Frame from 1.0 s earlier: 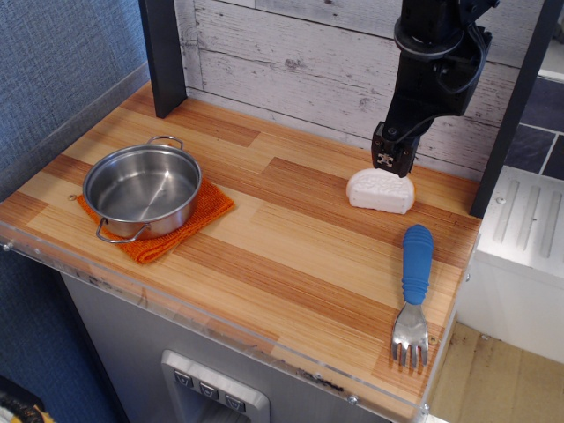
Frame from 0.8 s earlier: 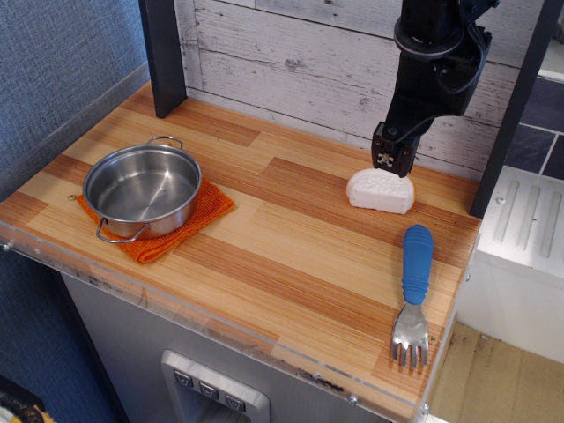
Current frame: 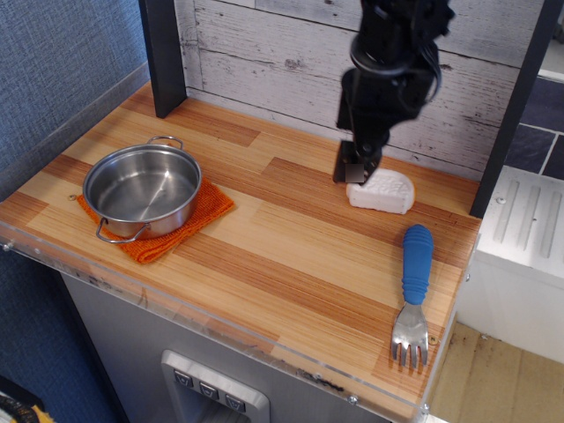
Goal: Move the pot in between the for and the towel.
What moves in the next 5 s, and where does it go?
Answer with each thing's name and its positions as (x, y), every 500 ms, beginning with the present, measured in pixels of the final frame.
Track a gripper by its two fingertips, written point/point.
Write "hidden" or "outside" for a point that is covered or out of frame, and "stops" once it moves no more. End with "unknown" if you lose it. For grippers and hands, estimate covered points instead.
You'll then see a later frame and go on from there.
steel pot: (143, 191) (143, 191) (143, 191) (143, 191) (143, 191) (143, 191) (143, 191) (160, 188) (176, 169) (186, 138) (219, 152)
orange towel: (155, 204) (155, 204) (155, 204) (155, 204) (155, 204) (155, 204) (155, 204) (160, 201) (172, 194) (177, 192) (178, 191)
black robot gripper: (340, 182)/(344, 127) (283, 189)/(267, 131) (237, 207)/(198, 147) (224, 223)/(180, 169) (212, 219)/(168, 170) (215, 224)/(166, 185) (213, 249)/(165, 212) (208, 229)/(193, 218) (213, 210)/(204, 202) (225, 185)/(216, 177) (257, 209)/(248, 200)

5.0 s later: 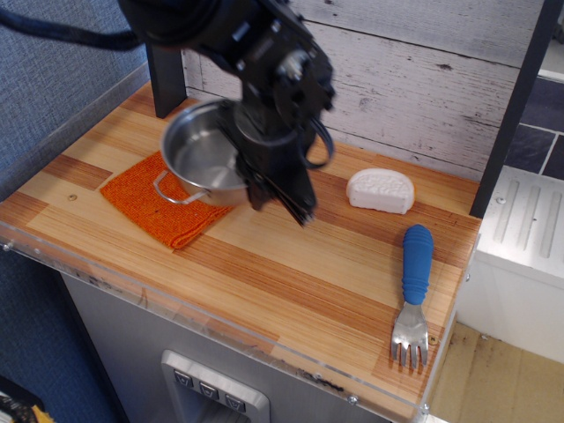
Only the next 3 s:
steel pot: (219, 152) (269, 194) (299, 233) (291, 247) stops
black robot gripper: (257, 209)/(248, 200) (299, 255)/(290, 243) (322, 296)/(314, 282) (317, 306)/(300, 279) (323, 326)/(287, 265) (337, 282)/(300, 219) (346, 256)/(308, 191)

